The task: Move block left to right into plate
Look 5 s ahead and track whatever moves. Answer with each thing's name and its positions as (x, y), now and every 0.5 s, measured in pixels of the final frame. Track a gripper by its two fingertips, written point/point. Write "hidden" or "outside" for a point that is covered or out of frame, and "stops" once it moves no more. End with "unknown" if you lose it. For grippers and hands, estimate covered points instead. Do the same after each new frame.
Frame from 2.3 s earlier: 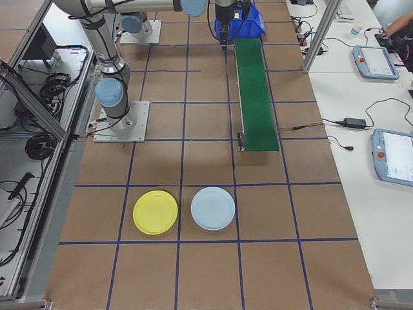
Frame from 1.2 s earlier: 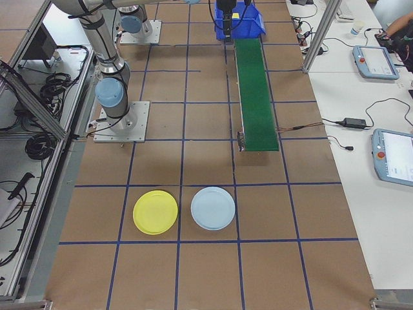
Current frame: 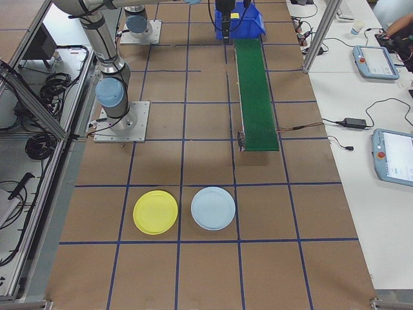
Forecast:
yellow block: (235, 18) (235, 18) (235, 18) (235, 18) (235, 18) (235, 16) (237, 11) (238, 8) (240, 11) (241, 14) (243, 23)
robot's left gripper: outside outside (245, 2)/(233, 7) (244, 11)/(232, 13) (242, 17)/(231, 19) (236, 20)/(234, 21) (239, 14)/(237, 14) (240, 2)/(238, 4) outside/(242, 2) (244, 13)/(244, 15) (245, 27)/(245, 30)

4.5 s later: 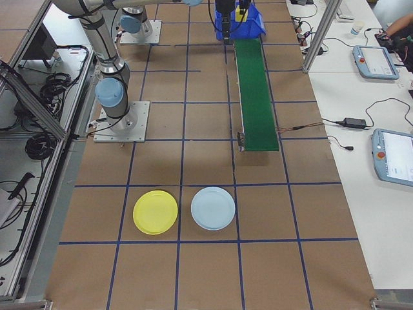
yellow block: (241, 14) (243, 23) (244, 32) (246, 40) (247, 44) (247, 47) (248, 51) (248, 55) (249, 59) (250, 63) (250, 66)
robot's left gripper: (244, 13)/(244, 15) (245, 27)/(245, 30) (246, 31)/(248, 37) (247, 32)/(249, 40) (248, 25)/(250, 32) (245, 9)/(244, 18) (244, 2)/(236, 10) (241, 9)/(229, 12) (243, 17)/(231, 19) (242, 25)/(231, 26) (240, 26)/(236, 27)

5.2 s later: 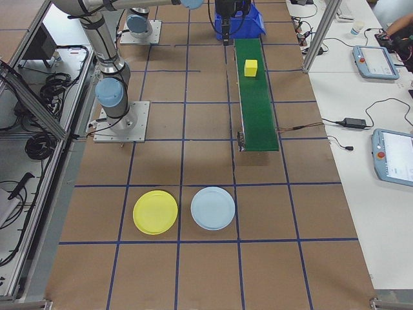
yellow block: (250, 68) (251, 72) (252, 77) (253, 81) (253, 85) hidden hidden (255, 101) (255, 104) (256, 109) (257, 114)
purple block: hidden hidden hidden hidden hidden (247, 39) (247, 44) (248, 49) (249, 53) (249, 56) (250, 60)
robot's left gripper: (242, 22)/(238, 23) (246, 6)/(243, 8) (243, 7)/(242, 9) (242, 25)/(242, 28) (244, 34)/(245, 39) (247, 34)/(248, 42) (248, 22)/(249, 31) outside/(234, 5) outside stops
robot's right gripper: (227, 32)/(227, 45) (232, 40)/(234, 54) (238, 73)/(236, 89) (238, 82)/(235, 98) (241, 94)/(237, 110) (258, 106)/(257, 123) (265, 99)/(266, 117) (262, 93)/(264, 110) (260, 94)/(261, 112) (261, 97)/(261, 115) (261, 106)/(260, 117)

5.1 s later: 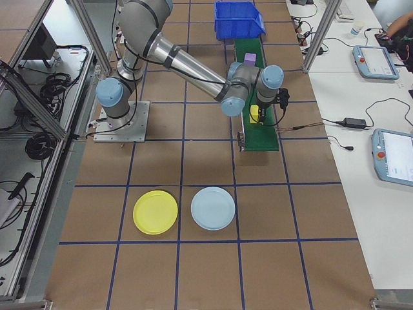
yellow block: (257, 114) (255, 124) (243, 142) (204, 186) (180, 208) (170, 210) (159, 212) (156, 213) stops
purple block: (250, 61) (250, 65) (251, 69) (252, 74) (252, 78) (253, 83) (253, 87) (254, 92) (255, 96) (255, 101) (256, 106)
robot's right gripper: (260, 108)/(260, 117) (258, 119)/(258, 122) (252, 141)/(252, 144) (216, 185)/(217, 190) (161, 206)/(161, 215) (154, 204)/(155, 220) (156, 200)/(157, 222) (165, 197)/(165, 220) (218, 159)/(222, 179) (249, 105)/(251, 122) (258, 95)/(256, 112)

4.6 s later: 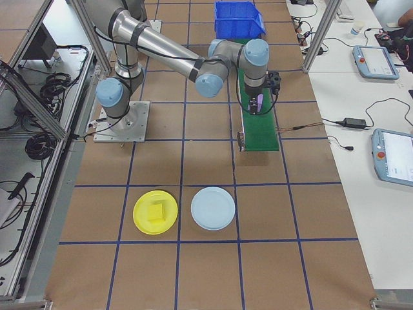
purple block: (256, 103) (256, 107) (256, 112) (256, 118) (251, 133) (245, 149) (235, 170) (225, 192) (217, 210) stops
robot's right gripper: (252, 98)/(253, 114) (259, 97)/(256, 113) (262, 101)/(257, 117) (259, 110)/(258, 120) (258, 118)/(258, 126) (243, 150)/(243, 159) (218, 186)/(221, 203) (214, 194)/(218, 214) (217, 188)/(220, 208) (226, 143)/(230, 161) (233, 88)/(235, 106)

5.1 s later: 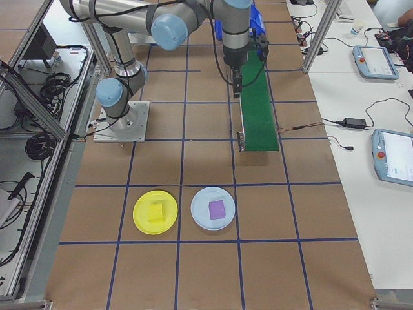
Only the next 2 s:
robot's right gripper: (235, 80)/(236, 97) (236, 31)/(235, 45) (229, 23)/(228, 36) (225, 29)/(224, 41) (223, 31)/(222, 43)

